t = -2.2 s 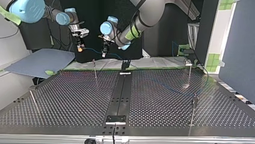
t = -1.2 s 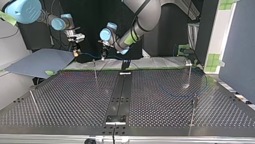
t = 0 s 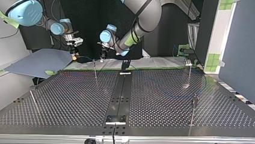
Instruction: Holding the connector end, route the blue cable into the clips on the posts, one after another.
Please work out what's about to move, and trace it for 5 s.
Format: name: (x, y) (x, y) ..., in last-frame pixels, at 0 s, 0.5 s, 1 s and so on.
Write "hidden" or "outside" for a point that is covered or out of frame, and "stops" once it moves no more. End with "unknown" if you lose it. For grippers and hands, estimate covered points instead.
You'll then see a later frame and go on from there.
blue cable: (151, 78) (151, 80) (150, 81) (150, 83) (149, 83) (149, 83) (148, 83) (148, 83) (148, 82) stops
robot's left gripper: (102, 61) (101, 64) (102, 63) (104, 68) (102, 67) (100, 66) (101, 67) (103, 70) (104, 71) (105, 73) (104, 71)
robot's right gripper: (76, 57) (76, 58) (76, 59) (75, 61) (74, 63) (75, 63) (74, 65) (73, 68) (73, 70) stops

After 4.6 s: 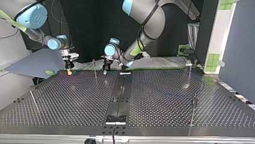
robot's left gripper: (105, 73) (104, 71) (103, 67) (101, 61) (100, 58) (99, 58) (97, 58) (96, 57) (97, 62) (104, 61) (108, 58)

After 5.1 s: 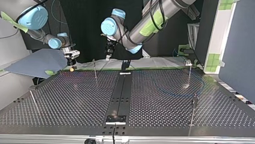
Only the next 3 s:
robot's left gripper: (108, 58) (113, 53) (118, 48) (124, 44) stops

